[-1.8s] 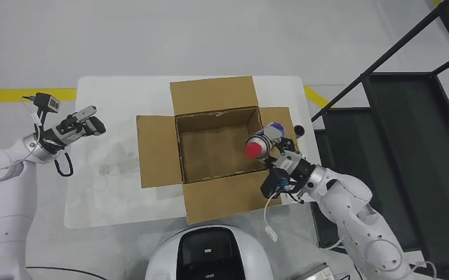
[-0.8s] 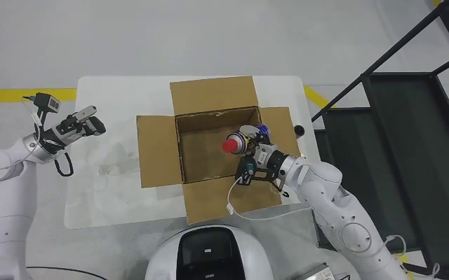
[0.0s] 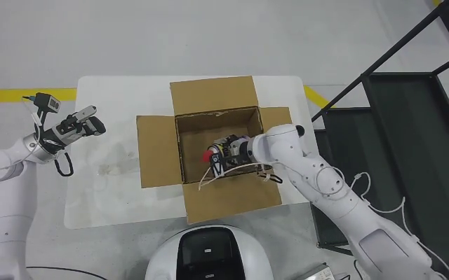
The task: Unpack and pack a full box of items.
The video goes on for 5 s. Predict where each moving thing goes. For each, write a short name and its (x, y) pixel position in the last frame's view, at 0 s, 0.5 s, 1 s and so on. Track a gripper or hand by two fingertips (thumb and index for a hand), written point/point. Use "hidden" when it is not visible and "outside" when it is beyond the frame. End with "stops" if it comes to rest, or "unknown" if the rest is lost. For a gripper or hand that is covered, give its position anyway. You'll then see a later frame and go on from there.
blue WD-40 spray can: (227, 149) (225, 156) (221, 166) stops
small silver metal flange: hidden hidden hidden hidden hidden hidden (301, 157) (301, 157) (301, 157) (301, 157) (300, 139)
robot's right gripper: (223, 163)/(218, 145) (224, 170)/(218, 149) (221, 172)/(213, 130) (251, 159)/(263, 116) (271, 161)/(290, 121) (291, 150)/(315, 121) (302, 163)/(326, 142) (290, 170)/(311, 150) (288, 169)/(308, 150) (290, 163)/(302, 154) (301, 153)/(309, 147)

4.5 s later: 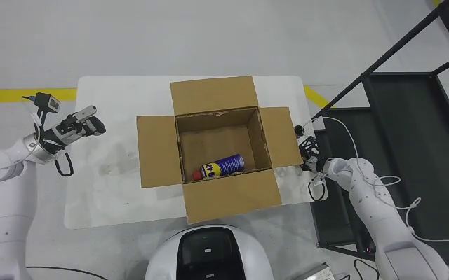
small silver metal flange: (301, 157) (300, 139) (299, 121) (284, 117) (259, 122) (242, 131) (240, 139) (239, 147) (238, 151) stops
robot's right gripper: (290, 163)/(302, 154) (301, 153)/(309, 147) (311, 126)/(321, 118) (261, 127)/(268, 115) (261, 127)/(268, 115) (226, 144)/(228, 131) (225, 152)/(226, 141) (223, 159)/(224, 135) (230, 155)/(234, 116) (279, 148)/(298, 115) (297, 153)/(319, 128)

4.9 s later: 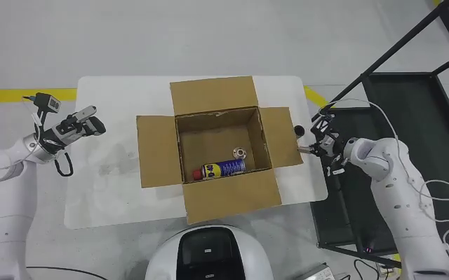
hollow metal cylinder: (299, 132) (299, 132) (299, 132) (299, 132) (299, 132) (299, 122) (281, 99) (262, 101) (243, 120) (223, 139) (223, 146)
robot's right gripper: (297, 152)/(319, 125) (291, 152)/(313, 128) (292, 147)/(314, 125) (286, 142)/(309, 123) (283, 141)/(299, 129) (295, 121)/(302, 116) (295, 95)/(304, 86) (227, 119)/(231, 106) (212, 145)/(213, 134) (210, 149)/(211, 138) (212, 156)/(213, 131)

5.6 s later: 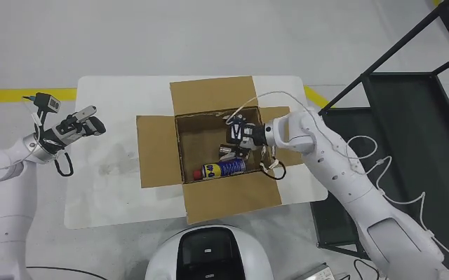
robot's left gripper: (105, 121)/(92, 108) (133, 132)/(129, 120) (143, 128)/(137, 112) (146, 133)/(142, 118) (167, 126)/(159, 112) (195, 124)/(199, 107) (198, 118)/(205, 106) (177, 110)/(177, 99) (165, 114)/(167, 100) (163, 98)/(171, 86) (162, 95)/(173, 84)
robot's right gripper: (222, 163)/(224, 121) (244, 161)/(251, 127) (244, 161)/(250, 127) (256, 144)/(262, 120) (299, 123)/(297, 124) (301, 133)/(301, 142) (304, 125)/(290, 134) (256, 161)/(254, 159) (255, 158)/(256, 150) (292, 163)/(288, 167) (279, 178)/(278, 180)

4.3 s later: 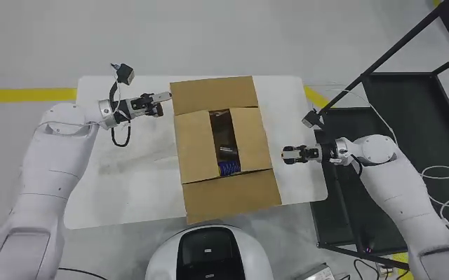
robot's left gripper: (165, 106)/(170, 95) (162, 95)/(173, 84) (163, 96)/(175, 85) (174, 93)/(188, 83) (183, 88)/(191, 80) (191, 110)/(199, 113) (187, 128)/(198, 136) (186, 133)/(195, 141) (176, 131)/(182, 132) (172, 134)/(175, 137) (175, 133)/(173, 132)
robot's right gripper: (283, 155)/(281, 155) (280, 177)/(279, 180) (278, 178)/(277, 181) (273, 188)/(273, 194) (282, 180)/(269, 193) (282, 154)/(265, 168) (269, 138)/(263, 148) (258, 134)/(256, 141) (252, 127)/(255, 137) stops

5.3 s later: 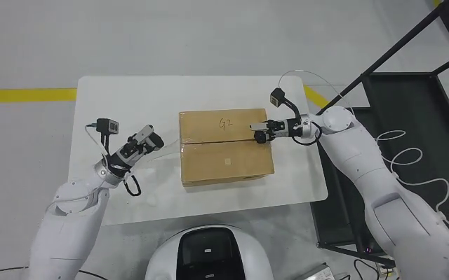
strip of clear tape: (141, 158) (141, 158) (141, 158) (141, 158) (141, 158) (141, 158) (141, 158) (141, 157) (142, 154) (144, 143) (155, 135)
robot's left gripper: (162, 134)/(150, 127) (157, 139)/(137, 129) (160, 142)/(135, 130) (152, 151)/(133, 143) (151, 154)/(128, 142) (161, 163)/(140, 151) (158, 155)/(141, 144) (156, 156)/(140, 147) (148, 149)/(148, 149) (147, 136)/(147, 136) (171, 126)/(171, 126)

